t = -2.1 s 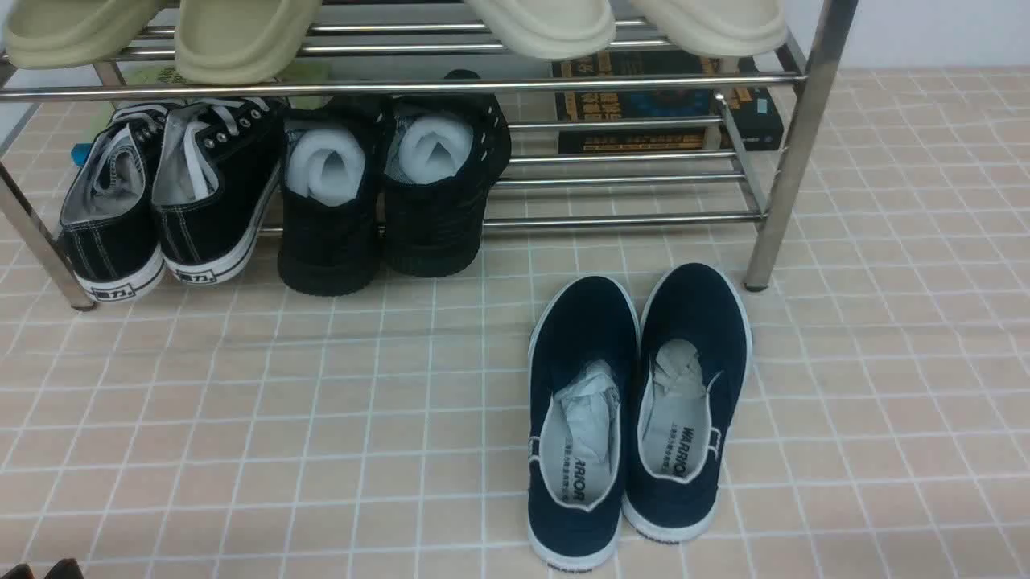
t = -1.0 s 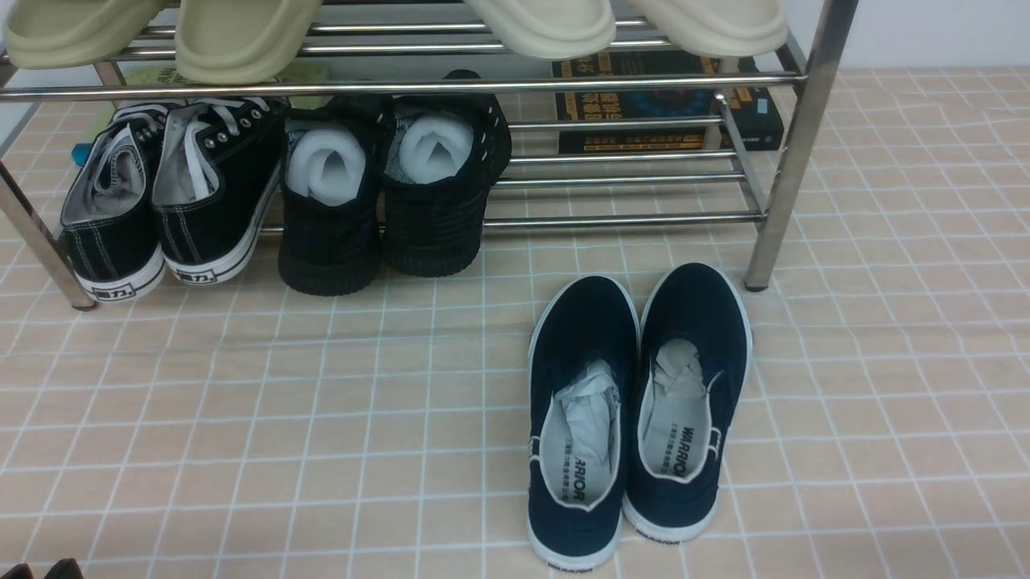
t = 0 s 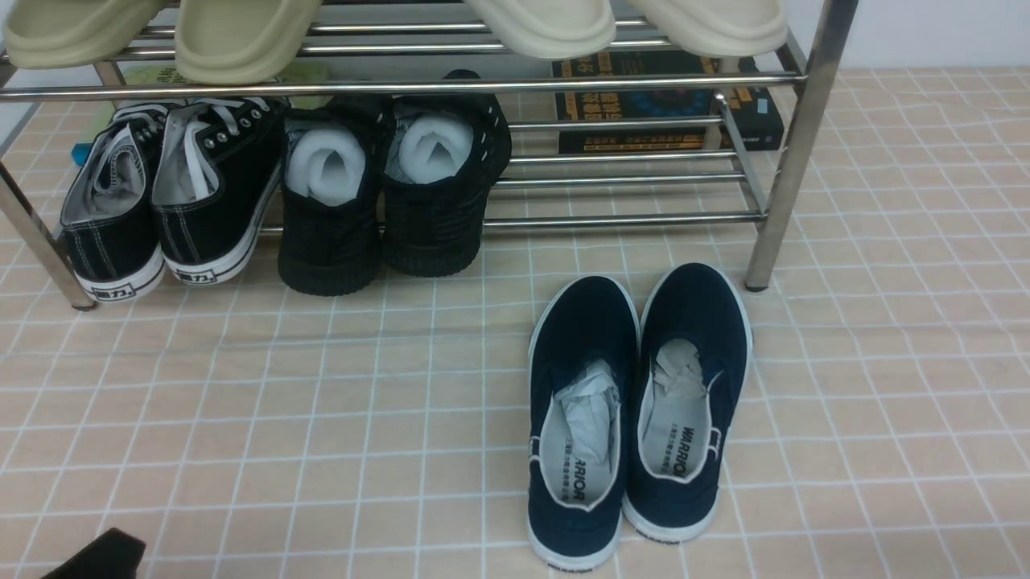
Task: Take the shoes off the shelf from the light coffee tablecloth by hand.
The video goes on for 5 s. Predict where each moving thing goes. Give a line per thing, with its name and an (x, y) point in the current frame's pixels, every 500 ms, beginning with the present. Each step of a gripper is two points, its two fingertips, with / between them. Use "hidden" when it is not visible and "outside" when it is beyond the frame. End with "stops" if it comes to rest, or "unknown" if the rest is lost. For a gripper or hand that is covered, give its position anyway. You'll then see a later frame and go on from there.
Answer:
black sneaker with white laces: (118, 196) (118, 196) (118, 196) (118, 196) (118, 196) (118, 196) (118, 196) (115, 199) (68, 194) (21, 238) (26, 369)
robot's left gripper: (118, 577)/(127, 554) (26, 493)/(22, 470) outside (87, 352)/(88, 352) outside (34, 210)/(48, 203) (35, 227)/(86, 199) (79, 245)/(89, 239) outside outside outside

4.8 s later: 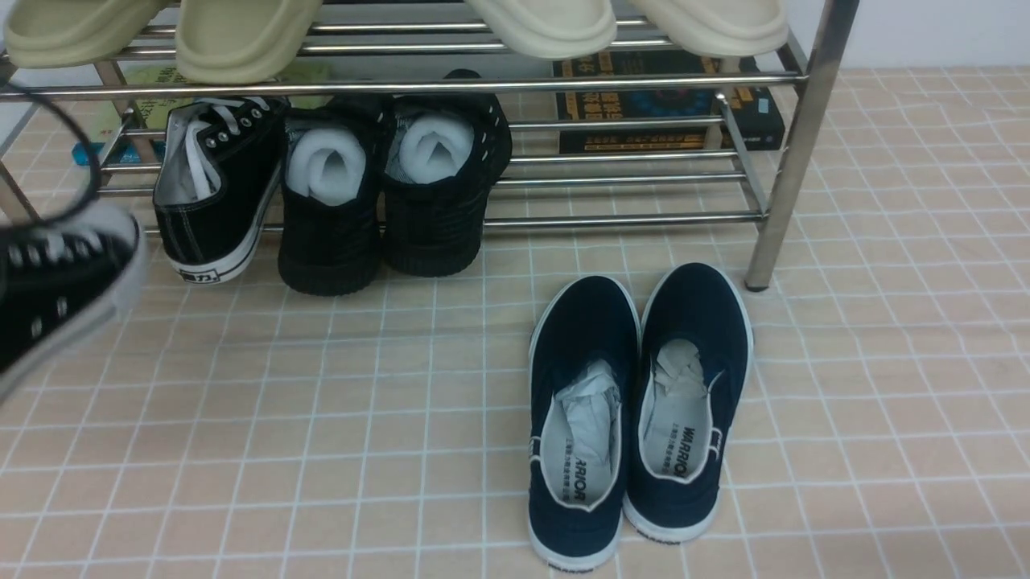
black sneaker with white laces: (19, 315) (37, 449) (51, 445) (63, 460) stops
black sneaker with white laces: (219, 180) (219, 180) (219, 180) (219, 180) (219, 180) (219, 180) (219, 180) (219, 180) (221, 185) (174, 209) (163, 272)
robot's left gripper: outside outside outside outside outside outside (121, 269)/(144, 259) (121, 190)/(181, 164) (164, 230)/(195, 217) (100, 239)/(103, 238) (4, 232)/(8, 231)

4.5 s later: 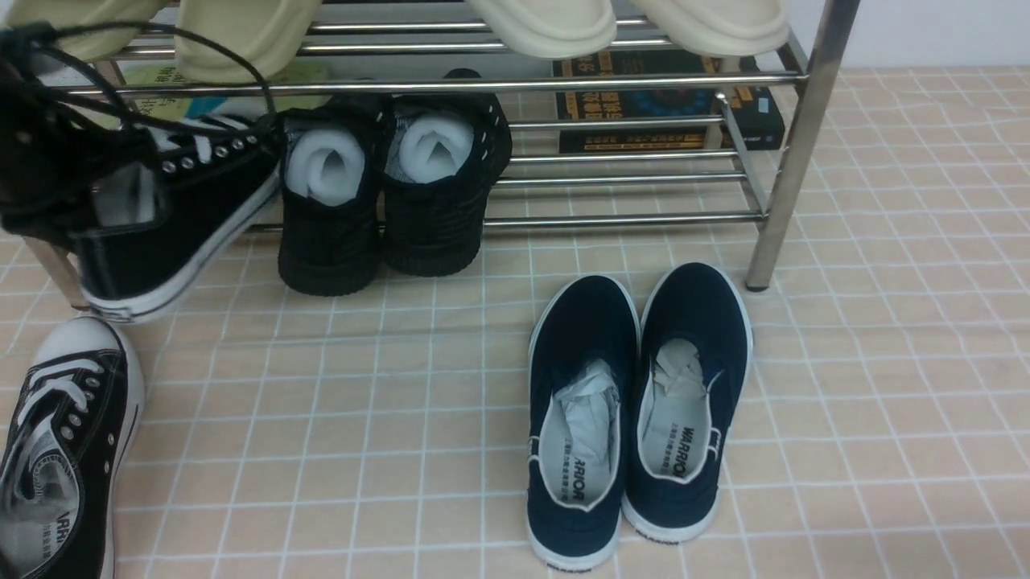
black sneaker with white laces: (174, 209) (163, 272) (153, 334) (154, 385) (172, 418) (180, 437) (190, 450) stops
robot's left gripper: (100, 239)/(103, 238) (4, 232)/(8, 231) outside (118, 416)/(122, 413) (96, 465)/(101, 462) (101, 484)/(114, 476) (45, 472)/(94, 451) outside outside (2, 535)/(6, 535) (28, 555)/(35, 555)

